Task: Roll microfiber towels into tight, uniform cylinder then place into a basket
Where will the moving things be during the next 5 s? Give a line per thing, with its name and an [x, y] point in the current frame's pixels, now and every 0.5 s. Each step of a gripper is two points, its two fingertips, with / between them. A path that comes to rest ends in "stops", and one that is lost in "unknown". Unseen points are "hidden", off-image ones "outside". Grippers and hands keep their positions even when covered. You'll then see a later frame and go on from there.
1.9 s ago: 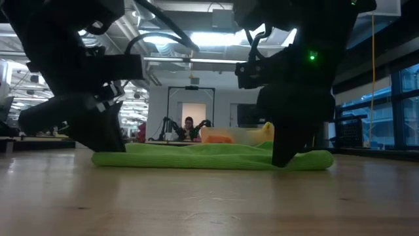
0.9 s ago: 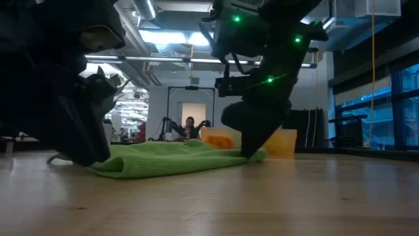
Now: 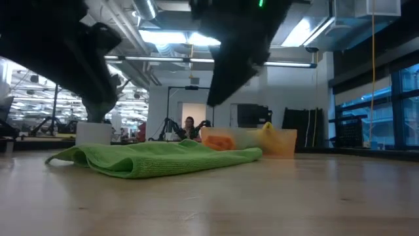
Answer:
green microfiber towel: [162, 158] [162, 158] [162, 158] [158, 158] [145, 159] stops
robot's left gripper: [114, 101]/[103, 102] [95, 115]/[89, 119] [89, 138]/[84, 142] [80, 156]/[74, 161] [87, 168]/[80, 171] [100, 157]/[88, 161] [75, 137]/[57, 140] [64, 135]/[43, 138] [57, 135]/[33, 138] [58, 134]/[22, 139] [55, 133]/[17, 139]
robot's right gripper: [211, 110]/[217, 107] [191, 97]/[198, 99] [199, 137]/[206, 136] [213, 159]/[220, 156] [215, 161]/[221, 157] [206, 149]/[211, 145] [211, 103]/[210, 99] [237, 77]/[225, 78] [218, 63]/[208, 70] [221, 89]/[208, 89] [225, 170]/[209, 151]

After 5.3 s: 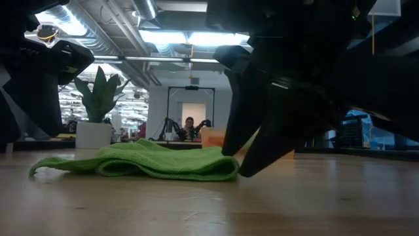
green microfiber towel: [145, 161] [145, 161] [143, 159] [141, 157] [139, 148] [136, 140] [137, 137] [141, 133] [146, 123] [147, 116] [149, 117]
robot's left gripper: [55, 133]/[17, 139] [55, 133]/[16, 139] [55, 137]/[19, 143] [64, 143]/[34, 152] [74, 138]/[48, 147] [70, 99]/[35, 103] [93, 154]/[66, 169] [91, 147]/[72, 160] [67, 147]/[47, 159] [52, 115]/[17, 125] [141, 120]/[127, 132]
robot's right gripper: [243, 176]/[227, 157] [237, 196]/[222, 174] [221, 180]/[218, 171] [200, 160]/[200, 159] [178, 118]/[178, 118] [173, 115]/[174, 115] [173, 103]/[174, 103] [177, 105]/[178, 105] [169, 67]/[170, 68] [169, 56]/[169, 56] [167, 56]/[168, 56]

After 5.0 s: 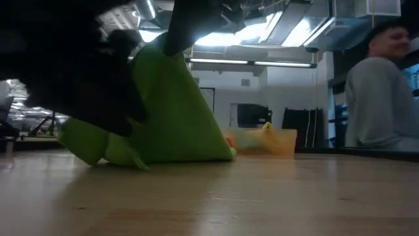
green microfiber towel: [149, 117] [149, 117] [149, 118] [153, 119] [156, 119] [160, 120] [164, 120] [165, 120] [144, 120] [123, 121] [123, 128]
robot's left gripper: [141, 120]/[127, 132] [101, 145]/[82, 157] [87, 141]/[73, 154] [58, 106]/[38, 113] [116, 96]/[116, 99] [130, 102]/[131, 106] [132, 121]/[135, 127] [134, 142]/[137, 149] [82, 144]/[82, 144] outside [26, 124]/[26, 124]
robot's right gripper: [167, 56]/[168, 56] [168, 57]/[169, 57] [170, 58]/[171, 58] [171, 58]/[172, 59] [171, 59]/[172, 59] [171, 59]/[172, 59] [172, 59]/[172, 59] [170, 58]/[171, 58] [175, 61]/[176, 61] [183, 89]/[184, 89] [194, 95]/[195, 96]

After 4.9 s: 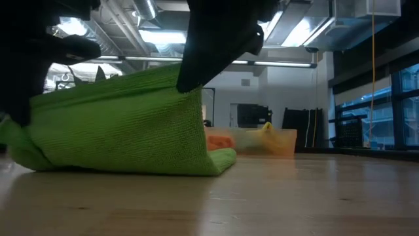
green microfiber towel: [122, 127] [130, 134] [144, 149] [145, 156] [145, 158] [145, 158] [146, 158] [151, 158] [163, 151] [168, 148] [165, 152]
robot's left gripper: [17, 124]/[17, 124] [48, 122]/[48, 122] [77, 140]/[77, 140] [91, 147]/[91, 147] [91, 154]/[89, 155] [87, 129]/[77, 133] [73, 102]/[56, 106] [92, 153]/[81, 159] [94, 158]/[84, 164] stops
robot's right gripper: [190, 93]/[190, 94] [208, 107]/[209, 107] [223, 138]/[224, 138] [227, 162]/[227, 161] [227, 162]/[227, 161] [227, 162]/[227, 161] [228, 162]/[229, 161] [230, 163]/[230, 163] [223, 114]/[223, 114] [227, 109]/[228, 108] [216, 120]/[222, 114]

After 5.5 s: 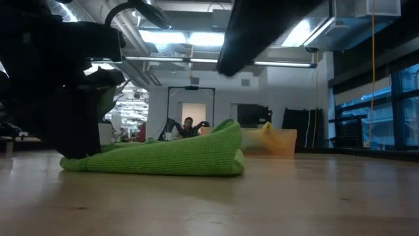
green microfiber towel: [163, 155] [158, 157] [152, 159] [150, 159] [148, 159] [144, 158] [143, 147] [144, 139] [159, 142] [182, 148] [206, 152]
robot's left gripper: [93, 159]/[84, 164] [94, 159]/[84, 164] [95, 159]/[85, 164] [95, 159]/[85, 164] [93, 155]/[84, 161] [78, 125]/[63, 129] [53, 122]/[35, 127] [72, 147]/[56, 154] [107, 129]/[98, 136] [131, 125]/[124, 132] [144, 127]/[138, 133]
robot's right gripper: [222, 76]/[220, 73] [215, 155]/[210, 136] [222, 185]/[216, 163] [213, 174]/[215, 164] [213, 176]/[213, 176] [203, 172]/[203, 171] [175, 139]/[176, 139] [164, 111]/[165, 112] [180, 118]/[181, 118] [192, 137]/[193, 138] [205, 135]/[205, 136]

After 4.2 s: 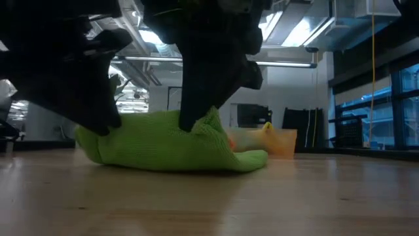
green microfiber towel: [168, 145] [192, 150] [209, 152] [201, 145] [194, 140] [191, 138] [192, 138] [219, 139] [252, 142] [284, 150] [282, 164]
robot's left gripper: [116, 126]/[107, 133] [141, 126]/[135, 132] [135, 128]/[127, 134] [119, 104]/[109, 109] [108, 107]/[96, 111] [54, 138]/[31, 145] [90, 152]/[75, 159] [137, 141]/[127, 147] [144, 141]/[134, 147] [170, 127]/[161, 133] [186, 116]/[178, 121]
robot's right gripper: [188, 130]/[189, 130] [203, 139]/[204, 139] [182, 122]/[183, 123] [181, 107]/[182, 107] [190, 95]/[190, 96] [181, 92]/[181, 93] [175, 88]/[176, 90] [180, 91]/[181, 92] [248, 114]/[248, 115] [269, 99]/[269, 100] [288, 146]/[288, 146]

